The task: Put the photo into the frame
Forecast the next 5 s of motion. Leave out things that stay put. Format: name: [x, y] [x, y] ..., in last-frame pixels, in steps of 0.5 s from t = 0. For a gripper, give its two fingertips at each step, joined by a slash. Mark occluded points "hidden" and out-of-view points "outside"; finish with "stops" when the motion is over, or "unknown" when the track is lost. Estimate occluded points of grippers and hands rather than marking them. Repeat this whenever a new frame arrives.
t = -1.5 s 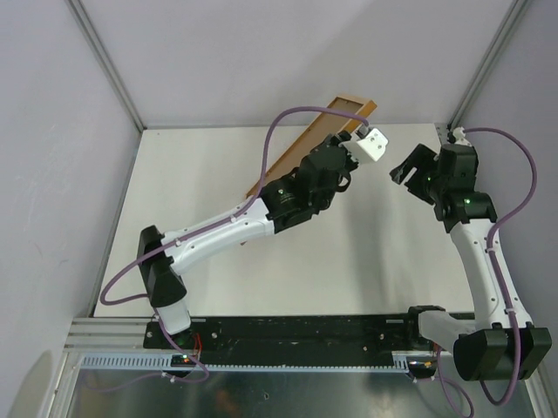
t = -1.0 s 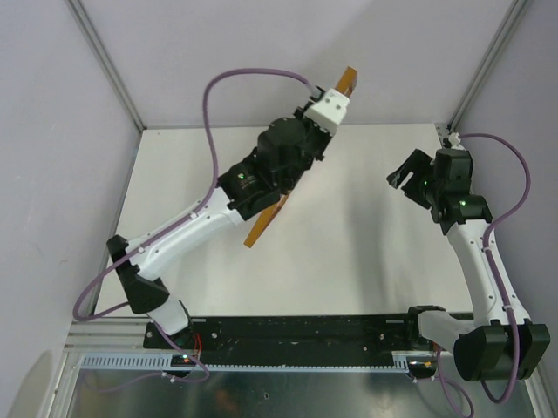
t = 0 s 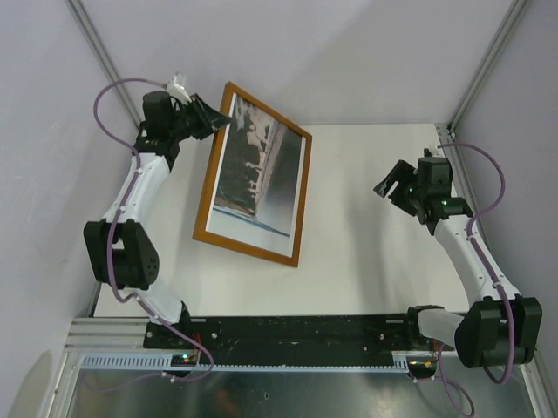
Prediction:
wooden picture frame with coastal photo: [259, 177] [263, 191] [267, 206] [270, 218] [268, 219] [268, 219] [266, 219] [267, 220] [268, 223] [270, 209] [271, 209]
robot's left gripper: [228, 121]/[231, 119] [235, 150]/[237, 148] [242, 163]/[243, 160] [239, 180]/[245, 171] [219, 177]/[233, 166] [204, 178]/[204, 178] [216, 179]/[216, 179] [237, 167]/[237, 167] [283, 168]/[283, 168] [306, 185]/[307, 185] [281, 141]/[282, 141]
robot's right gripper: [376, 189]/[394, 200] [365, 202]/[382, 213] [352, 206]/[369, 215] [347, 208]/[364, 216] [338, 215]/[355, 223] [328, 232]/[331, 232] [315, 252]/[315, 252] [302, 270]/[302, 270] [278, 275]/[278, 275] [267, 261]/[267, 261] [270, 252]/[270, 252]

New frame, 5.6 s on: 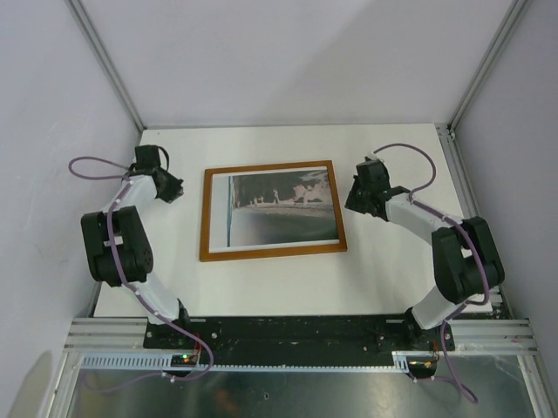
wooden picture frame with coastal photo: [271, 209] [271, 209] [271, 209] [268, 210] [270, 213] [272, 217] [277, 219] stops
robot's left gripper: [181, 192]/[181, 192] [183, 196]/[183, 196] [187, 203]/[187, 203] [196, 196]/[196, 196] [211, 181]/[211, 181] [239, 163]/[239, 163] [260, 151]/[261, 150] [206, 153]/[206, 153] [196, 217]/[196, 217] [205, 222]/[205, 222] [210, 223]/[210, 223]
robot's right gripper: [347, 205]/[347, 205] [350, 216]/[350, 216] [346, 220]/[346, 220] [342, 224]/[342, 224] [336, 244]/[336, 244] [311, 273]/[311, 273] [297, 275]/[297, 275] [334, 214]/[334, 214] [359, 204]/[359, 204] [358, 212]/[358, 212] [351, 226]/[351, 226]

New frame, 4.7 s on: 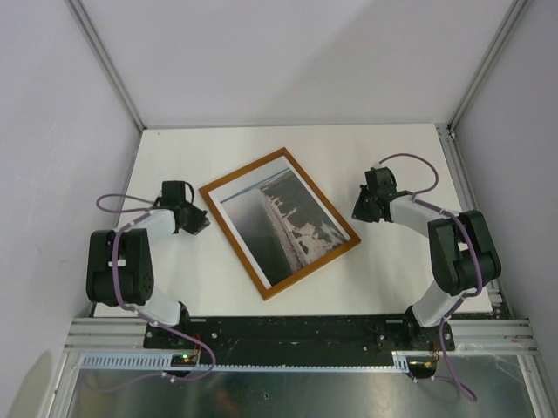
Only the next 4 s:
robot's left gripper: [207, 222]/[207, 222] [213, 218]/[213, 218] [220, 201]/[220, 201] [227, 193]/[227, 193] [227, 196]/[227, 196] [225, 199]/[225, 199] [212, 169]/[221, 164] [202, 160]/[226, 152] [202, 165]/[226, 157]
robot's right gripper: [354, 216]/[354, 216] [351, 228]/[351, 228] [342, 242]/[342, 242] [336, 249]/[336, 249] [336, 248]/[336, 248] [343, 243]/[343, 243] [341, 209]/[355, 213] [352, 172]/[374, 181] [354, 173]/[377, 183]

